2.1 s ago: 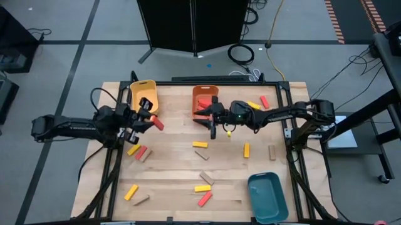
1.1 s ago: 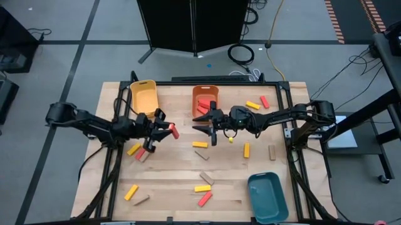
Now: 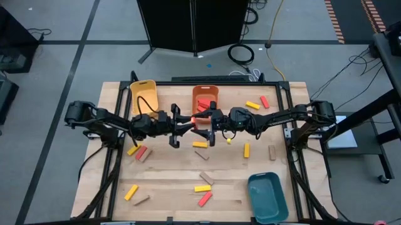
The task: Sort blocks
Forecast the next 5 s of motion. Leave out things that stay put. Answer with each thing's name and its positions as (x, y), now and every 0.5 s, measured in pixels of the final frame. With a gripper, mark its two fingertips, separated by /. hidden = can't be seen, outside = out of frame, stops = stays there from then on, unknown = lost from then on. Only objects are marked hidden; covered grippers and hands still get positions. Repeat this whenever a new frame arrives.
red block: (194, 123) (194, 120) (198, 112) (202, 105) (205, 101) stops
robot's left gripper: (195, 119)/(195, 123) (196, 117)/(196, 121) (193, 114)/(195, 123) (177, 124)/(178, 133) (177, 121)/(178, 130) (172, 120)/(174, 129) (158, 133)/(162, 139) (138, 143)/(143, 149) (140, 146)/(144, 152) stops
robot's right gripper: (191, 130)/(192, 116) (191, 124)/(192, 119) (195, 117)/(195, 114) (204, 97)/(206, 95) (201, 99)/(205, 96) (200, 101)/(205, 97) (201, 147)/(203, 141) (198, 159)/(198, 151) stops

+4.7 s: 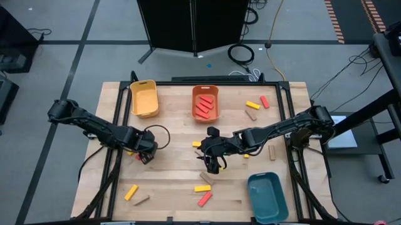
red block: (141, 153) (141, 153) (141, 153) (141, 153) (140, 153) (140, 153) (142, 152) (153, 151) (164, 150) (172, 149) (173, 147)
robot's left gripper: (142, 146)/(146, 152) (141, 144)/(145, 151) (143, 145)/(147, 151) (141, 144)/(145, 151) (141, 146)/(145, 152) (142, 147)/(145, 153) (147, 149)/(148, 152) (177, 143)/(177, 147) (170, 147)/(169, 152) (172, 146)/(172, 150) (174, 145)/(173, 149)
robot's right gripper: (197, 157)/(198, 149) (197, 157)/(198, 149) (197, 157)/(198, 149) (197, 157)/(198, 149) (197, 157)/(198, 149) (197, 157)/(198, 149) (197, 157)/(197, 149) (196, 156)/(197, 148) (182, 156)/(183, 148) (174, 156)/(175, 148) (177, 151)/(178, 143)

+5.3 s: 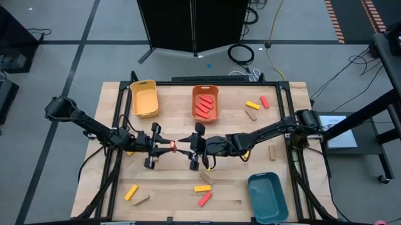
red block: (173, 147) (175, 146) (177, 143) (180, 140) (182, 136) (198, 107) (208, 107) (211, 112) stops
robot's left gripper: (174, 144)/(173, 148) (175, 143)/(175, 147) (177, 143)/(176, 147) (177, 142)/(176, 146) (178, 136)/(178, 147) (168, 126)/(171, 136) (168, 126)/(170, 137) (168, 127)/(170, 137) (169, 130)/(171, 141) stops
robot's right gripper: (177, 149)/(178, 141) (175, 150)/(176, 142) (174, 150)/(176, 142) (174, 147)/(175, 141) (178, 143)/(179, 139) (198, 105)/(200, 102) (206, 99)/(209, 97) (204, 104)/(209, 100) (201, 160)/(200, 153) (214, 201)/(209, 193) (206, 204)/(201, 196)

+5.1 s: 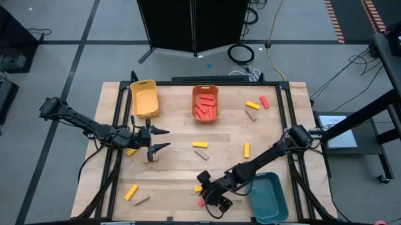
red block: (205, 199) (205, 199) (205, 199) (200, 170) (203, 109) (206, 107) (209, 104) stops
robot's right gripper: (205, 203)/(200, 196) (207, 204)/(202, 197) (206, 201)/(204, 198) (201, 170)/(199, 166) (200, 109)/(200, 105) (206, 98)/(208, 93) (213, 96)/(216, 90) (258, 96)/(263, 92) (263, 103)/(269, 100) stops

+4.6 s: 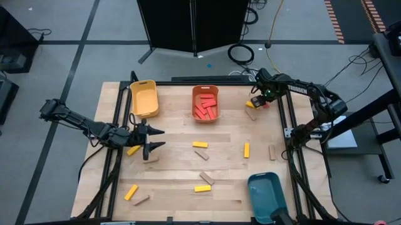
robot's left gripper: (165, 133)/(166, 143) (165, 133)/(166, 143) (165, 133)/(166, 142) (164, 127)/(165, 139) (164, 122)/(166, 133) stops

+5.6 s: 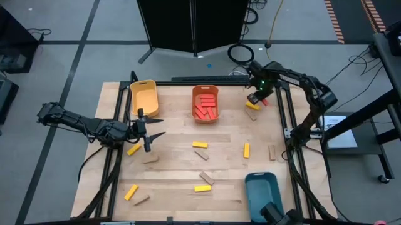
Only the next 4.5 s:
red block: (263, 100) (238, 103) (213, 106) (203, 108) stops
robot's left gripper: (163, 121)/(166, 132) (163, 121)/(166, 132) (163, 121)/(166, 132) (163, 122)/(166, 132) (163, 123)/(165, 133) (162, 125)/(164, 136) (164, 125)/(166, 136) (161, 101)/(166, 110) (174, 110)/(177, 118) (189, 133)/(188, 143)
robot's right gripper: (260, 101)/(263, 99) (225, 90)/(227, 88) (203, 103)/(204, 99) (202, 105)/(204, 100) (225, 124)/(228, 119) (246, 156)/(249, 151) (257, 158)/(260, 153) (266, 147)/(268, 142) (253, 151)/(254, 146) (236, 130)/(239, 125)

